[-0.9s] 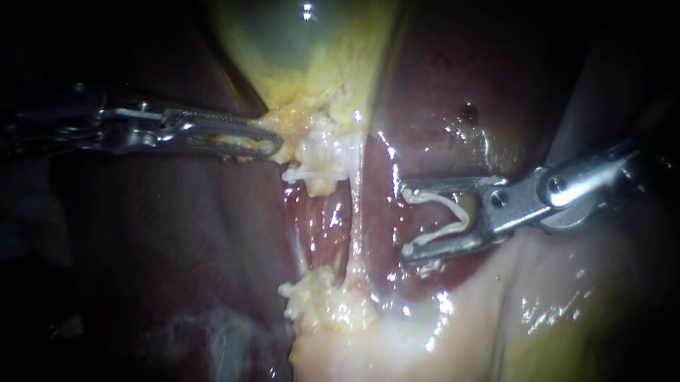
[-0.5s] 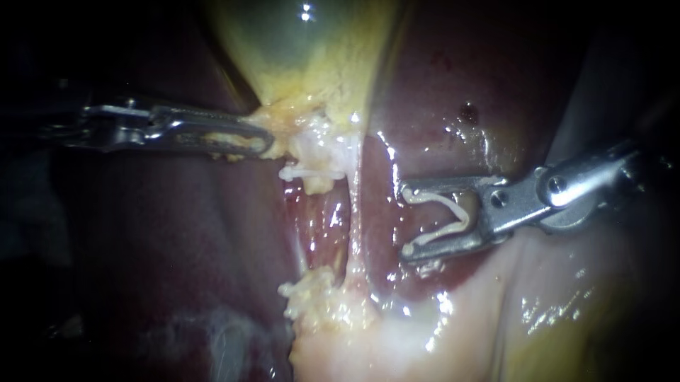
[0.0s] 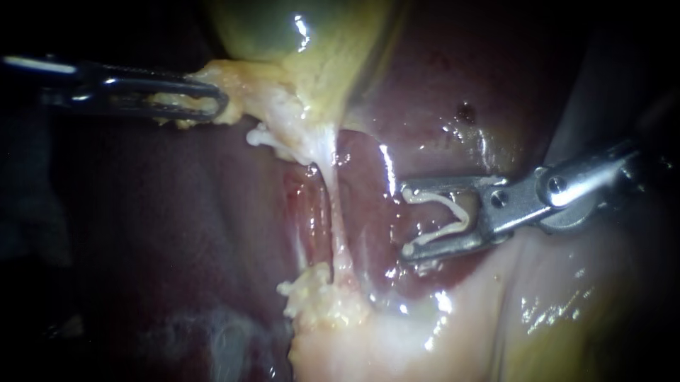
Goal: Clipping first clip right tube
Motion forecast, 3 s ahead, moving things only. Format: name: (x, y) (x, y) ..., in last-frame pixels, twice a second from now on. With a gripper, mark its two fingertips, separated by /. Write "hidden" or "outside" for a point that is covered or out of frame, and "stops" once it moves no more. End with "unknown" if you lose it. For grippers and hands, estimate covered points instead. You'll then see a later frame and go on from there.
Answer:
white surgical clip: (437, 221) (432, 223) (404, 237) (368, 242) (337, 249) (322, 265) (312, 284)
thin pink tissue tube: (336, 212) (335, 212) (335, 213) (333, 212) (328, 211) (323, 215) (318, 221)
left gripper: (228, 100)/(223, 108) (224, 103)/(219, 112) (224, 108)/(219, 117) (227, 112)/(221, 120) stops
right gripper: (402, 188)/(402, 256) (396, 191)/(397, 259) (373, 209)/(368, 271) (343, 217)/(335, 271) (316, 228)/(306, 277) (299, 245)/(291, 295) (283, 264)/(278, 316)

